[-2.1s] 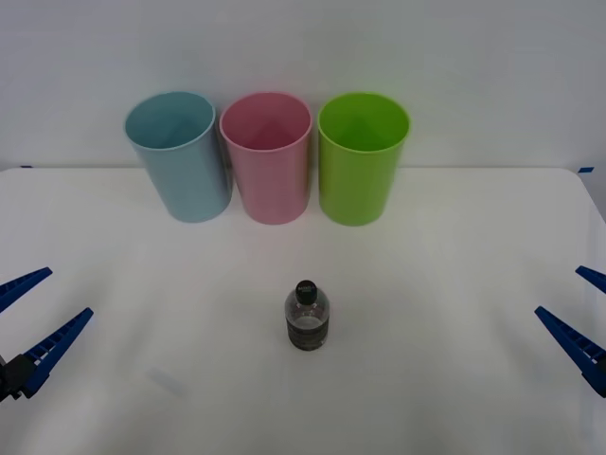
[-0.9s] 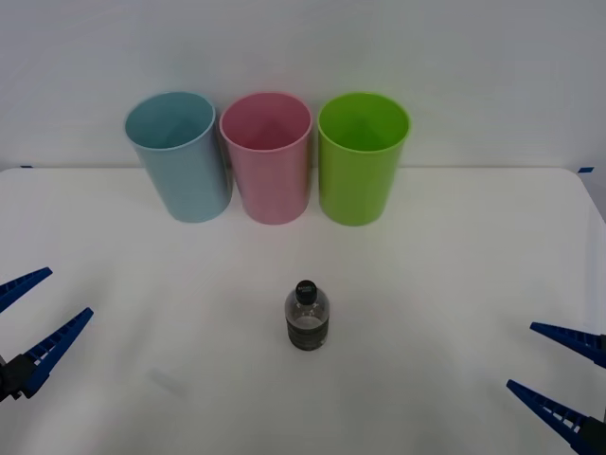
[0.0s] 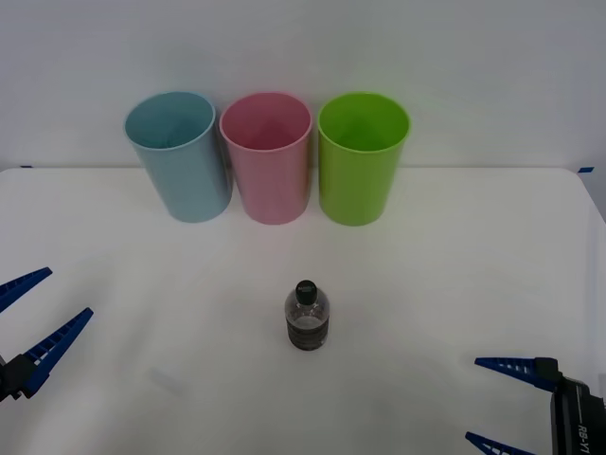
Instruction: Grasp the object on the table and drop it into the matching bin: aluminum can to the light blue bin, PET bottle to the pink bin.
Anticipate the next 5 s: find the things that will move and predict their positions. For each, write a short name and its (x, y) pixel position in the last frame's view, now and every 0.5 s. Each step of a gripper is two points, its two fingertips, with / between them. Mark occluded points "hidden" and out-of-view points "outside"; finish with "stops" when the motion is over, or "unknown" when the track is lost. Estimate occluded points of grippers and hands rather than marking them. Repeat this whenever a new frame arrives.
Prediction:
clear PET bottle with black cap: (307, 318) (307, 318) (307, 318) (307, 318) (307, 318) (307, 318) (306, 318) (306, 318) (305, 318) (317, 314) (339, 281)
robot's right gripper: (474, 431)/(482, 363) (436, 428)/(445, 360) (396, 410)/(412, 350) (354, 390)/(376, 332) (325, 378)/(352, 320) (296, 359)/(329, 308) (280, 342)/(316, 294) (277, 338)/(314, 291) (287, 324)/(304, 302) (299, 315)/(306, 306) (322, 282)/(330, 272)

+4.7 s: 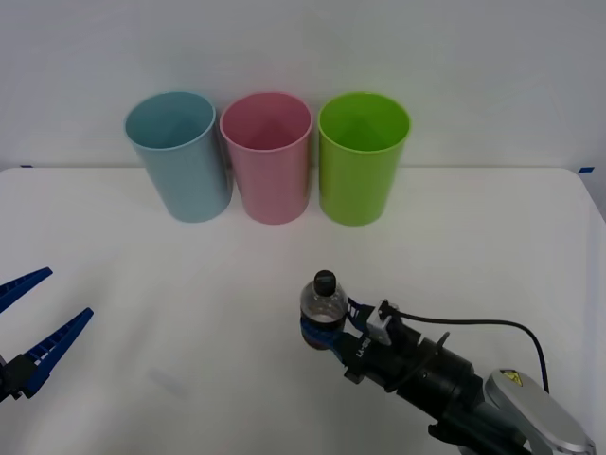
clear PET bottle with black cap: (323, 312) (346, 265) (353, 201) (336, 141) (285, 96) (260, 68) (258, 58) (256, 50) (261, 105) (269, 170) (274, 174)
robot's right gripper: (306, 310)/(314, 300) (329, 263)/(337, 254) (341, 205)/(350, 197) (321, 141)/(331, 134) (258, 96)/(267, 89) (241, 64)/(251, 58) (239, 48)/(250, 43) (242, 50)/(253, 45) (222, 62)/(270, 39) (231, 77)/(283, 50) (271, 116)/(321, 82)

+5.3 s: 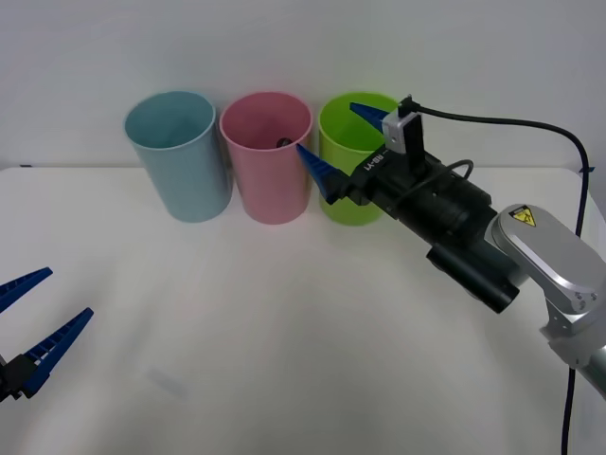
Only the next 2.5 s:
robot's right gripper: (301, 145)/(350, 108) (343, 186)/(387, 144) (392, 233)/(433, 186) (426, 288)/(463, 235) (451, 335)/(480, 273) (466, 356)/(495, 292)

